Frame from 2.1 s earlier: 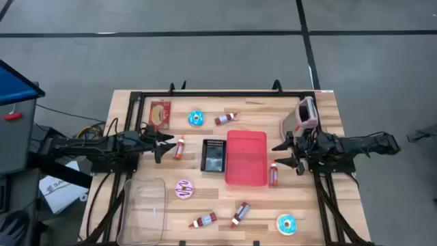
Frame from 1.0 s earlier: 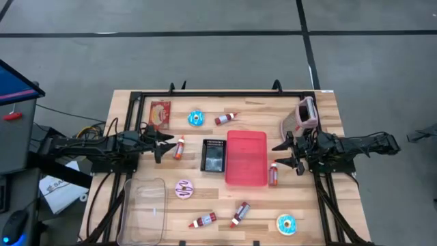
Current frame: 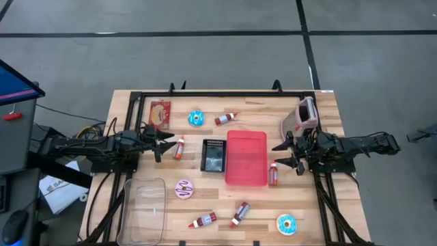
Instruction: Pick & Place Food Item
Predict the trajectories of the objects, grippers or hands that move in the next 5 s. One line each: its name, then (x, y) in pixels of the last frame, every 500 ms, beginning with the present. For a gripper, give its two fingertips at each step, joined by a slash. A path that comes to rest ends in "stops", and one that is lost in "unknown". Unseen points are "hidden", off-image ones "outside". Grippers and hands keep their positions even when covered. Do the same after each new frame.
robot's left gripper: (175, 135)/(177, 142) (175, 131)/(174, 132) (179, 136)/(178, 136) (172, 131)/(166, 133) (182, 122)/(182, 126) (161, 96)/(157, 105) (154, 121)/(159, 128) (156, 136)/(161, 143) (162, 138)/(164, 146) (163, 128)/(164, 135) (157, 127)/(158, 134)
robot's right gripper: (274, 159)/(272, 150) (274, 159)/(272, 150) (276, 154)/(274, 143) (301, 131)/(292, 126) (300, 119)/(292, 116) (302, 117)/(294, 114) (304, 119)/(295, 116) (309, 117)/(300, 114) (305, 119)/(296, 115) stops

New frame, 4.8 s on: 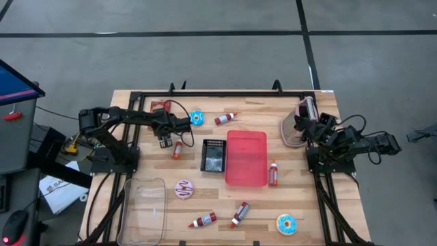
red snack box: (160, 115) (160, 115) (160, 115) (159, 114) (165, 113) (194, 119) (237, 140) (252, 150) (251, 157) (249, 163) (247, 165)
robot's left gripper: (160, 124)/(162, 131) (156, 126)/(158, 133) (157, 125)/(158, 131) (159, 127)/(159, 127) (153, 116)/(153, 116) (187, 116)/(187, 116) (236, 142)/(236, 142) (254, 150)/(254, 150) (252, 157)/(252, 157) (251, 158)/(251, 159) (247, 148)/(251, 154)
robot's right gripper: (303, 119)/(295, 116) (301, 121)/(293, 117) (300, 121)/(292, 117) (300, 121)/(292, 118) (300, 119)/(292, 116) (300, 117)/(293, 115) (300, 117)/(293, 115) (297, 119)/(290, 116) (295, 120)/(289, 117) stops

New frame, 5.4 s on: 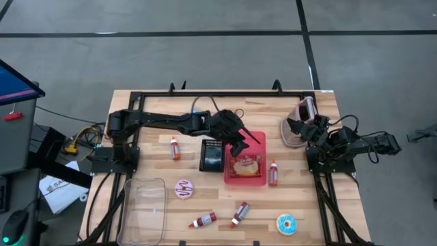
orange sauce bottle: (175, 149) (175, 149) (175, 149) (175, 149) (175, 150) (174, 158) (173, 166) (170, 174) (162, 184) (154, 193) (152, 198)
robot's left gripper: (244, 138)/(248, 145) (181, 128)/(189, 135) (169, 142)/(178, 139) (165, 139)/(177, 138) (168, 143)/(180, 142) (171, 142)/(177, 142) (184, 141)/(188, 141) (177, 175)/(177, 176) (147, 202)/(149, 205) (152, 191)/(154, 196) (153, 189)/(155, 195)
robot's right gripper: (294, 121)/(287, 119) (301, 118)/(293, 115) (303, 117)/(295, 114) (303, 116)/(296, 113) (303, 117)/(295, 114) (304, 118)/(295, 115) (304, 118)/(295, 115) (304, 116)/(295, 114) (307, 113)/(298, 111) stops

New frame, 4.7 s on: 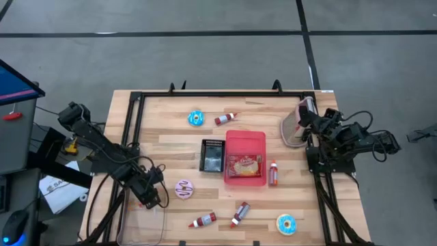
red sauce bottle: (273, 174) (273, 174) (273, 174) (273, 174) (273, 174) (273, 174) (273, 174) (273, 174) (271, 169) (263, 150) (248, 132)
robot's left gripper: (153, 190)/(156, 195) (153, 191)/(156, 197) (171, 187)/(171, 191) (180, 158)/(178, 163) (181, 153)/(178, 159) (179, 157)/(175, 162) (178, 156)/(174, 162) (178, 156)/(174, 162) (178, 156)/(175, 161) (193, 136)/(195, 136) (216, 138)/(218, 138)
robot's right gripper: (307, 111)/(299, 109) (307, 111)/(299, 109) (291, 133)/(283, 131) (286, 155)/(295, 156) (277, 158)/(287, 161) (268, 165)/(278, 167) (270, 166)/(280, 167) (272, 163)/(277, 164) (273, 160)/(278, 161) (259, 131)/(261, 132) (248, 112)/(251, 112)

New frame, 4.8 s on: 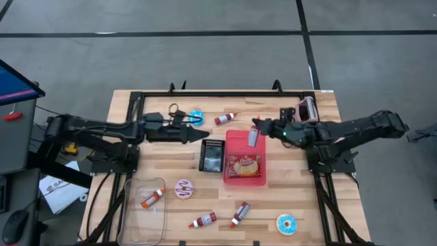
red sauce bottle: (253, 135) (239, 127) (229, 130) (227, 131) (223, 146) (200, 170) (158, 195) (146, 198) (153, 202) (160, 206) (162, 207)
robot's left gripper: (209, 135)/(211, 134) (228, 136)/(230, 137) (229, 132)/(232, 132) (229, 132)/(231, 132) (230, 137)/(231, 138) (206, 183)/(205, 184) (148, 197)/(151, 201) (143, 195)/(147, 198) (145, 194)/(151, 198) (148, 196)/(155, 202) (155, 217)/(155, 220)
robot's right gripper: (253, 118)/(255, 118) (235, 113)/(237, 113) (223, 116)/(226, 115) (221, 116)/(223, 115) (220, 112)/(223, 111) (234, 98)/(238, 97) (249, 95)/(253, 94) (250, 94)/(254, 94) (250, 96)/(254, 95) (249, 103)/(254, 101) (252, 144)/(255, 137)

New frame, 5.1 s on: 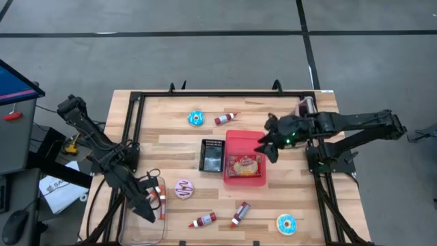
dark red sauce bottle: (203, 221) (203, 221) (203, 221) (203, 221) (203, 221) (203, 221) (200, 219) (185, 208) (163, 205) (146, 213) (149, 215)
robot's left gripper: (155, 220)/(155, 222) (168, 229)/(164, 233) (183, 193)/(185, 204) (192, 220)/(195, 232) (194, 218)/(198, 232) (195, 218)/(198, 230) (194, 218)/(197, 228) (195, 218)/(197, 224) (143, 206)/(147, 211) (138, 218)/(143, 222) (145, 223)/(150, 227)
robot's right gripper: (254, 150)/(258, 143) (249, 159)/(252, 152) (260, 152)/(262, 144) (273, 141)/(274, 133) (277, 147)/(276, 139) stops

